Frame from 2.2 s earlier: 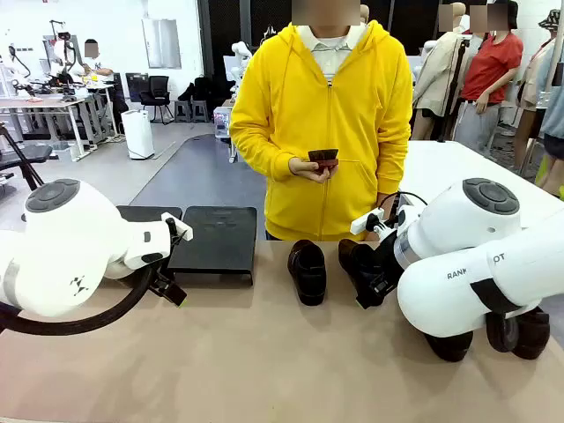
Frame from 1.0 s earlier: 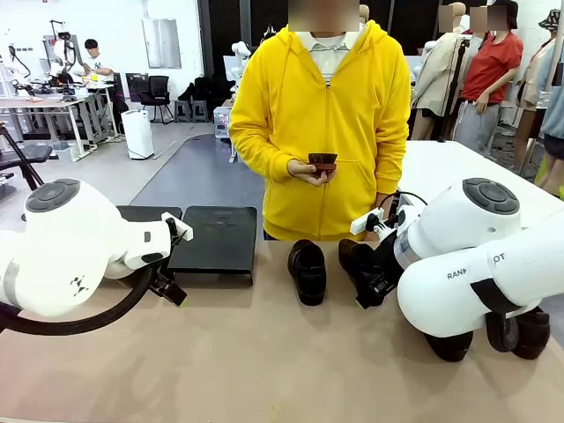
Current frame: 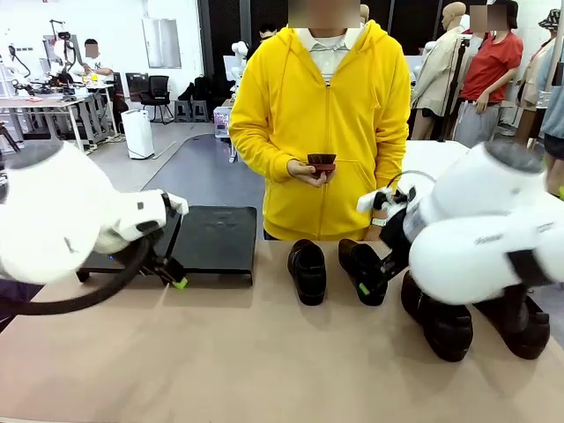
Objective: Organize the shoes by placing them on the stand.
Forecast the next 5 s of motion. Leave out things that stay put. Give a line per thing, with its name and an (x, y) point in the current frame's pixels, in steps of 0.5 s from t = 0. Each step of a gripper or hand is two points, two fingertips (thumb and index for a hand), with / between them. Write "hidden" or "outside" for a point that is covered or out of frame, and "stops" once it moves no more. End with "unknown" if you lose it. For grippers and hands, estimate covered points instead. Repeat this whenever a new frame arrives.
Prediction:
black leather loafer: (308, 271) (308, 271) (308, 271) (308, 271) (308, 271) (308, 271) (309, 263) (310, 229) (307, 195) (304, 191) (305, 188)
red-brown shoe brush: (322, 164) (321, 164) (321, 165) (318, 167) (314, 169) (309, 171) (304, 171) (293, 167) (282, 161) (282, 157) (290, 161)
hand on the left: (315, 169)/(325, 176) (315, 170)/(325, 176) (315, 170)/(324, 176) (311, 172)/(321, 178) (306, 174)/(316, 181) (301, 177)/(310, 183) (295, 177)/(305, 183) (286, 173)/(296, 179) (275, 168)/(285, 173) (274, 159)/(285, 167) (289, 154)/(298, 161)
hand on the right: (363, 237)/(364, 248) (356, 235)/(358, 244) (349, 234)/(353, 240) (338, 222)/(339, 238) (327, 215)/(327, 241) (321, 241)/(329, 266) (319, 249)/(331, 272) (320, 214)/(332, 237) (317, 180)/(327, 203) (315, 176)/(323, 200) (316, 173)/(324, 197)
robot's left gripper: (180, 283)/(149, 270) (89, 224)/(56, 223) outside outside stops
robot's right gripper: (397, 268)/(366, 285) (511, 213)/(462, 216) outside outside/(556, 195) outside/(556, 195) outside/(556, 195) outside/(556, 195) outside/(549, 196) (542, 202)/(494, 200) (489, 277)/(451, 272) (481, 343)/(444, 333)

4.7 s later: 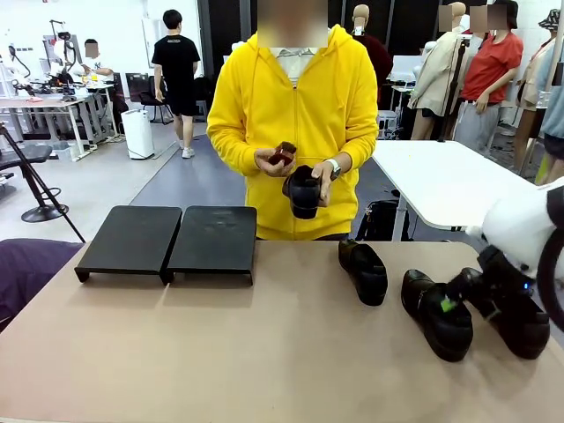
black leather loafer: (439, 314) (440, 315) (440, 315) (440, 315) (457, 311) (477, 305) (497, 299) (518, 293) (520, 291) (492, 284) (430, 259)
black leather loafer: (303, 190) (306, 187) (311, 191) (311, 193) (312, 194) (314, 195) (315, 196) (317, 196) (316, 202) (313, 222) (310, 248)
red-brown shoe brush: (283, 154) (294, 165) (299, 167) (299, 169) (299, 166) (297, 162) (296, 157) (295, 153) (293, 153) (290, 155) (291, 158)
hand on the left: (275, 151)/(284, 163) (299, 157)/(308, 160) (303, 160)/(313, 163) (304, 161)/(314, 165) (301, 158)/(311, 164) (298, 153)/(307, 161) (294, 149)/(303, 158) (291, 145)/(300, 156) (289, 144)/(297, 156) (285, 148)/(293, 158) (286, 151)/(294, 162)
hand on the right: (314, 175)/(322, 200) (317, 172)/(326, 196) (323, 177)/(332, 201) (323, 179)/(332, 203) (325, 180)/(333, 204) (327, 181)/(335, 204) (328, 182)/(336, 205) (330, 182)/(338, 205) (329, 187)/(337, 211) (324, 208)/(334, 231) (321, 238)/(330, 262)
robot's right gripper: (483, 313)/(446, 305) (479, 346)/(442, 335) (476, 336)/(446, 328) (465, 325)/(453, 322) (460, 313)/(459, 312) (507, 275)/(505, 275) (540, 283)/(537, 282) (540, 283)/(537, 282) (553, 290)/(550, 290) (528, 281)/(526, 281) (430, 269)/(428, 269)

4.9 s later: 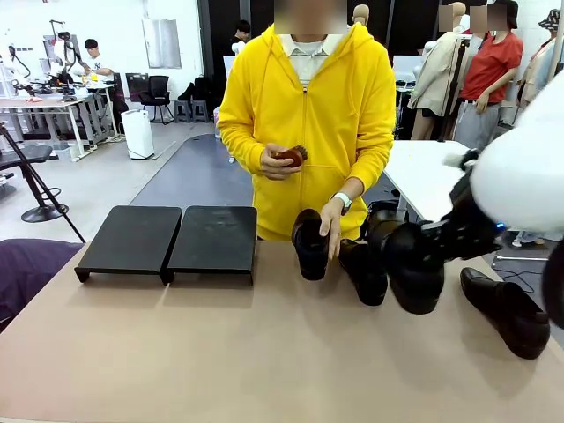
black leather loafer: (408, 262) (519, 248) (477, 271) (331, 318) (298, 331) (265, 343) (250, 349) stops
black leather loafer: (311, 244) (308, 263) (307, 271) stops
red-brown shoe brush: (291, 158) (292, 162) (292, 162) (292, 160) (290, 158) (288, 156) (290, 158) (297, 158) (303, 159) stops
hand on the left: (285, 150)/(293, 161) (287, 154)/(294, 166) (288, 154)/(295, 166) (288, 152)/(295, 164) (286, 151)/(293, 162) (284, 150)/(292, 160) (285, 151)/(293, 162) (292, 152)/(300, 163) (299, 153)/(307, 164) stops
hand on the right: (322, 234)/(330, 258) (319, 254)/(328, 276) (322, 241)/(325, 261) (328, 207)/(323, 224) (339, 217)/(338, 232) (351, 227)/(353, 241) (357, 229)/(361, 243) (357, 224)/(358, 237) (358, 220)/(354, 231) (374, 225)/(370, 240) (379, 247)/(386, 265)
robot's right gripper: (429, 268)/(427, 267) outside outside/(562, 250) (355, 321)/(353, 321) (285, 365)/(283, 365) (270, 358)/(267, 358) (274, 352)/(252, 345) (364, 312)/(321, 296) outside outside outside

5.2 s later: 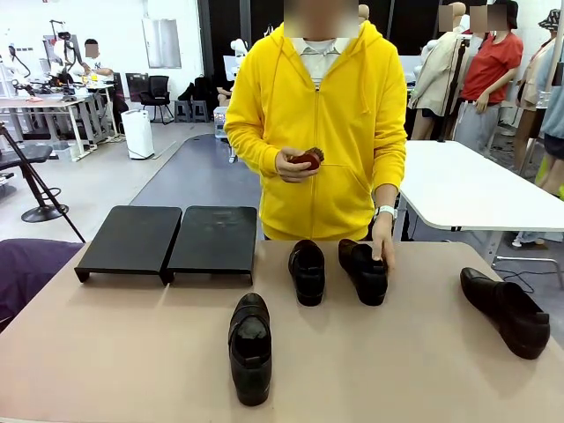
black leather loafer: (250, 349) (250, 349) (250, 349) (250, 349) (250, 349) (250, 349) (250, 349) (250, 349) (250, 349) (244, 337) (229, 308)
black leather loafer: (364, 271) (365, 252) (346, 201) (335, 188) (335, 184) (336, 184) (339, 186) (345, 188) (352, 189) (357, 189) (358, 187)
red-brown shoe brush: (307, 160) (305, 161) (302, 160) (297, 159) (297, 157) (298, 155) (312, 159) (326, 162) (334, 161) (340, 161) (341, 160)
hand on the left: (303, 153)/(311, 164) (301, 153)/(309, 165) (298, 153)/(306, 164) (294, 153)/(302, 163) (294, 150)/(302, 160) (295, 149)/(303, 159) (313, 151)/(324, 159) (328, 152)/(342, 159) (335, 152)/(348, 159) (339, 151)/(353, 158) (341, 150)/(356, 157)
hand on the right: (375, 259)/(388, 277) (377, 244)/(389, 266) (359, 189)/(369, 214) (346, 176)/(355, 201) (346, 172)/(356, 197) (348, 171)/(358, 198) (351, 173)/(362, 199) (357, 175)/(368, 200) (365, 176)/(375, 202) (370, 176)/(380, 202) (372, 173)/(382, 200)
robot's left gripper: outside (167, 268)/(125, 281) (283, 341)/(238, 341) (275, 341)/(229, 342) (281, 334)/(236, 335) (294, 327)/(252, 332) (293, 343)/(249, 348) (296, 349)/(251, 352) (284, 359)/(261, 360) (272, 364)/(270, 364) (264, 346)/(262, 346)

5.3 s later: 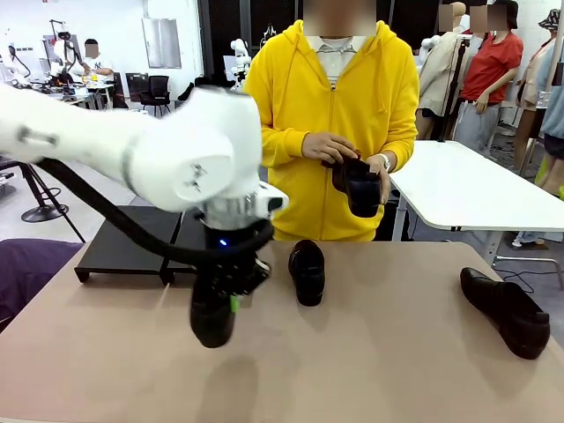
black leather loafer: (219, 291) (145, 293) (153, 292) (152, 280) (136, 244) (145, 225) (173, 226) (176, 222) (184, 226) (188, 230) (188, 230)
robot's left gripper: (235, 309)/(233, 308) (155, 307)/(152, 307) (161, 311)/(159, 311) (160, 309)/(158, 308) (136, 251)/(134, 251) (156, 233)/(154, 233) (178, 239)/(176, 239) (183, 233)/(182, 233) (194, 233)/(193, 233) (201, 229)/(186, 229) (206, 214)/(174, 213)

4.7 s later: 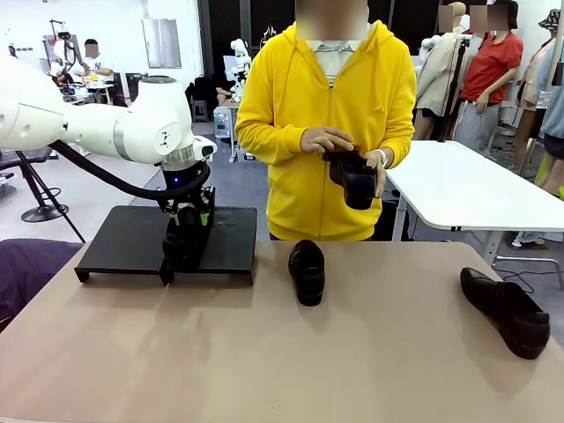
robot's left gripper: (204, 225)/(183, 224) (192, 204)/(158, 202) (121, 186)/(90, 204) (94, 231)/(47, 258) (94, 231)/(47, 258) (94, 231)/(47, 258) (91, 245)/(42, 273) (99, 230)/(52, 257) stops
robot's right gripper: outside outside outside outside outside outside outside outside/(540, 290) outside/(536, 289) (548, 303)/(509, 304) (534, 309)/(497, 306)

